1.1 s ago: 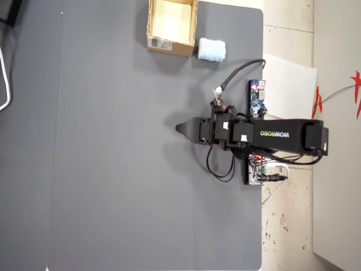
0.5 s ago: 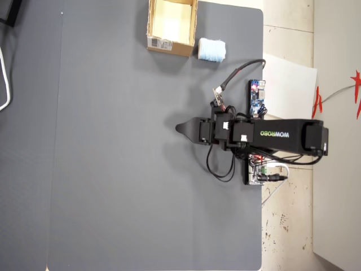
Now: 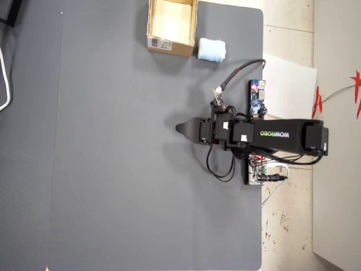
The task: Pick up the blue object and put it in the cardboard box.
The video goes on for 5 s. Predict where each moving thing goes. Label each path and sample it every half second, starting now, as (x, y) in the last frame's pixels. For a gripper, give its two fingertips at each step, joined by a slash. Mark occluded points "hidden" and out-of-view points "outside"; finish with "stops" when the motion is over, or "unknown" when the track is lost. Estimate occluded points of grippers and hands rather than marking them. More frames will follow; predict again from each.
light blue thread spool: (212, 50) (212, 50) (212, 50) (212, 50) (212, 50) (212, 50) (212, 50) (212, 50) (212, 47) (212, 44) (216, 38)
black robot gripper: (176, 128)/(178, 129) (176, 128)/(178, 128) (176, 127)/(178, 128) (177, 117)/(179, 123) (179, 93)/(182, 112) (186, 70)/(189, 98) (199, 49)/(199, 78) (210, 35)/(209, 63) (208, 34)/(207, 59) (206, 34)/(206, 55) (209, 30)/(208, 49)

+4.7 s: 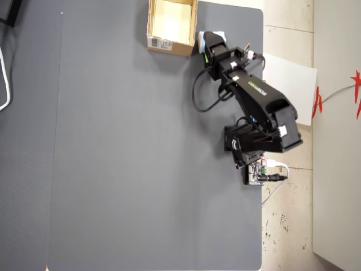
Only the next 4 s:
light blue thread spool: (212, 42) (218, 36) (204, 21) (186, 14) (173, 20) (171, 25) (169, 30) stops
black robot gripper: (205, 33)/(205, 54) (212, 28)/(210, 46) (197, 17)/(196, 35) (178, 7)/(179, 27) (176, 5)/(177, 33) (174, 61)/(176, 76) (172, 116)/(174, 119) (175, 129)/(176, 130) (175, 129)/(177, 130)

